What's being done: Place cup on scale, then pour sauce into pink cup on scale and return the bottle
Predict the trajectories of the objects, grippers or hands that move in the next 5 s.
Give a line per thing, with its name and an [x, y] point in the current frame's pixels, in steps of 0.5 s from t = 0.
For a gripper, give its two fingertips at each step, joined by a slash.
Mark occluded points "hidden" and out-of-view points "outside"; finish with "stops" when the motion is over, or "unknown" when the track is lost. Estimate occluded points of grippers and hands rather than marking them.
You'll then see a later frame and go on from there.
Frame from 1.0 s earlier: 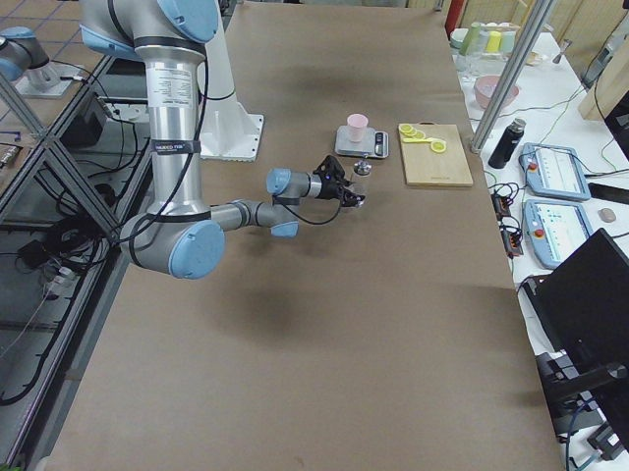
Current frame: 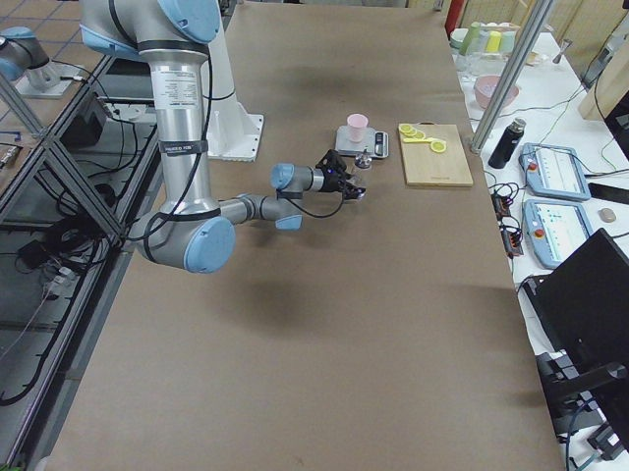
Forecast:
robot's right gripper: [356, 179]/[365, 191] [356, 181]/[364, 193] [356, 184]/[364, 196] [355, 182]/[364, 196] [352, 181]/[364, 198] [351, 182]/[362, 199] [344, 182]/[355, 199] [340, 187]/[351, 205] [336, 187]/[348, 205] [329, 193]/[341, 211] [324, 194]/[336, 212]

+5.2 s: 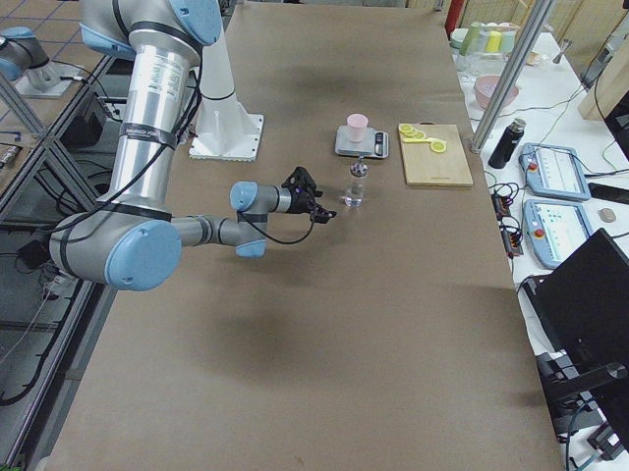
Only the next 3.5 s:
robot's left gripper: outside/[371, 4] outside/[371, 4] outside/[371, 4] outside/[370, 4] outside/[368, 5] outside/[366, 2] outside/[360, 3] outside/[355, 5]
robot's right gripper: [323, 196]/[336, 215] [335, 212]/[348, 233] [358, 229]/[370, 253] [377, 237]/[390, 262] [381, 257]/[389, 288] [376, 277]/[384, 311] [368, 288]/[372, 322] [359, 296]/[361, 329]

